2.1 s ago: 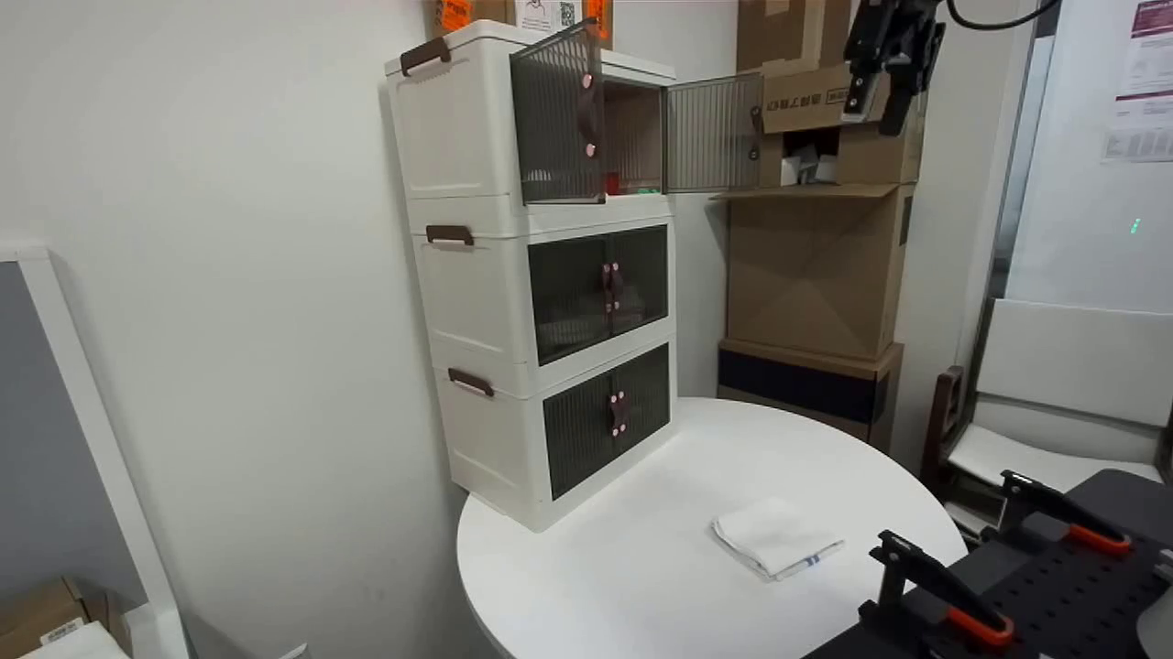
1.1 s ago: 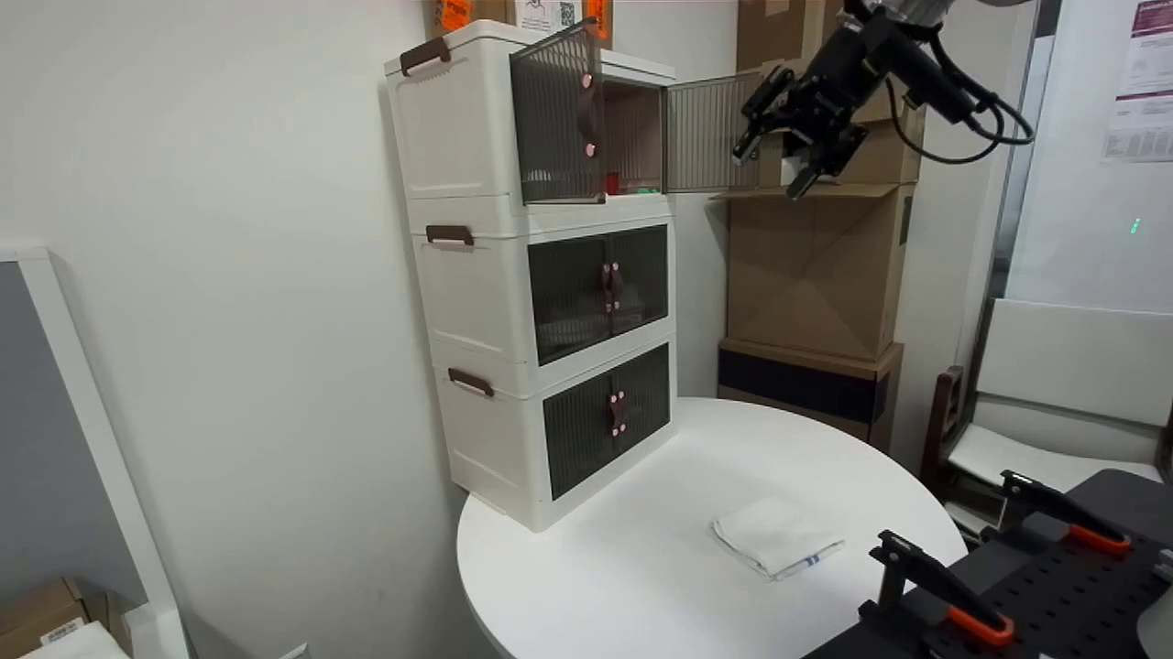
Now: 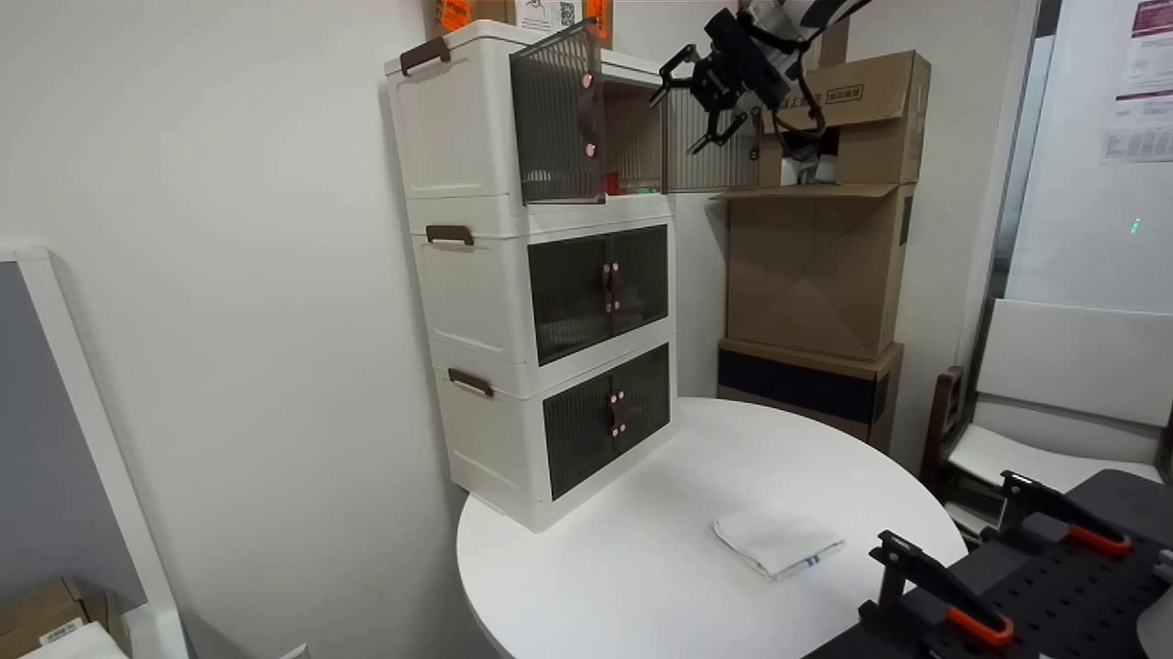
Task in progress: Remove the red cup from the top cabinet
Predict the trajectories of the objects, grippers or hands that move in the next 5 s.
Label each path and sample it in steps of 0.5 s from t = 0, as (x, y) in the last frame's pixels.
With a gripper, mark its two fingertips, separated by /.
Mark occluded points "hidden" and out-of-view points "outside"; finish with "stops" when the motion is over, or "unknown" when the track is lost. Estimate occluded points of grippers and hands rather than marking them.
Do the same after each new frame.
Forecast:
red cup: (598, 185) (598, 185) (598, 185) (598, 185) (598, 185) (598, 185) (598, 185) (598, 185) (598, 185) (594, 182) (598, 161)
gripper: (687, 152)/(652, 112) (685, 159)/(650, 120) (681, 178)/(647, 139) (672, 179)/(640, 143) (652, 183)/(622, 148) (632, 177)/(605, 144) (632, 182)/(604, 150) (627, 186)/(607, 164) (616, 186)/(612, 181) (611, 181)/(609, 179) (620, 158)/(618, 156)

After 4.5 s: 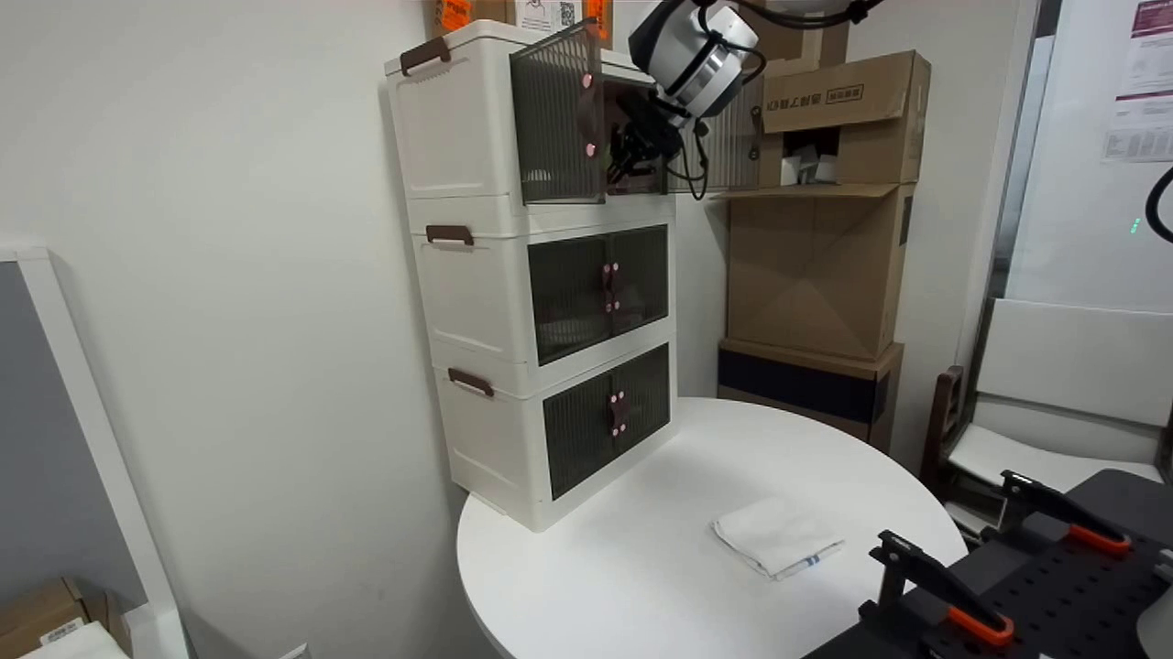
red cup: (594, 183) (597, 162) (619, 155) (642, 175) (661, 230) (673, 332) (690, 411) (709, 427) (728, 444) (735, 450) (735, 450)
gripper: (612, 182)/(610, 180) (618, 160)/(616, 157) (646, 147)/(644, 145) (680, 160)/(678, 158) (689, 224)/(686, 222) (702, 330)/(699, 328) (722, 419)/(719, 418) (759, 451)/(756, 449) (764, 447)/(752, 441) (752, 420)/(720, 406) (737, 338)/(695, 325)

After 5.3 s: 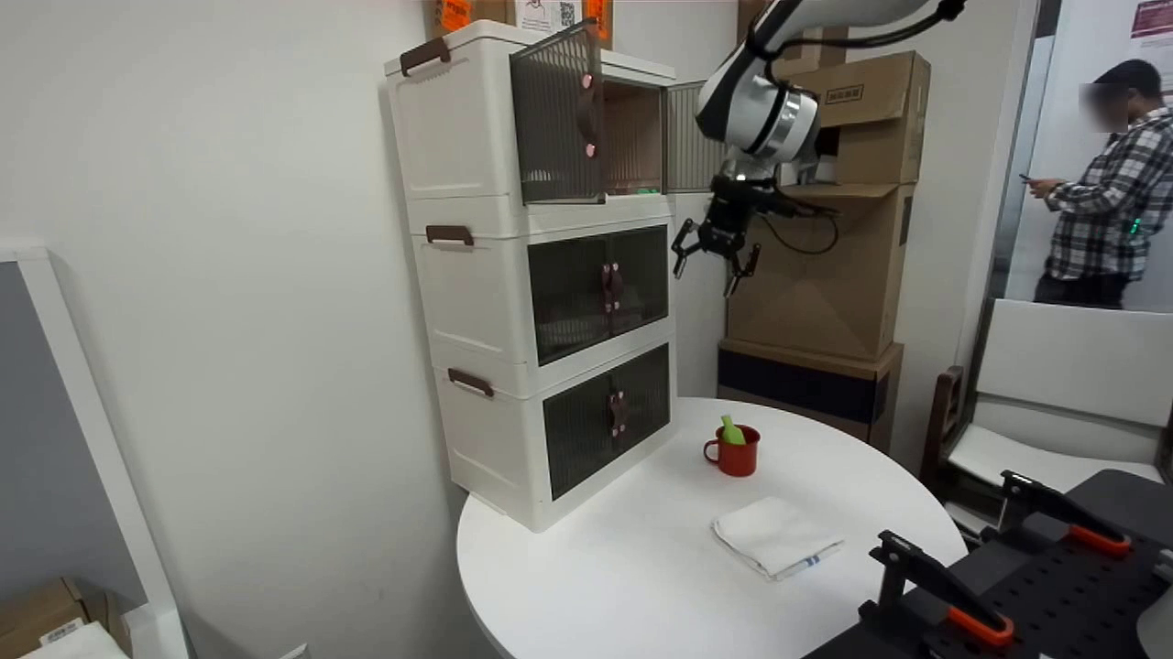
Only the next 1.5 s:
gripper: (726, 298)/(681, 282) (738, 237)/(685, 222) (797, 166)/(754, 163) (813, 144)/(775, 141)

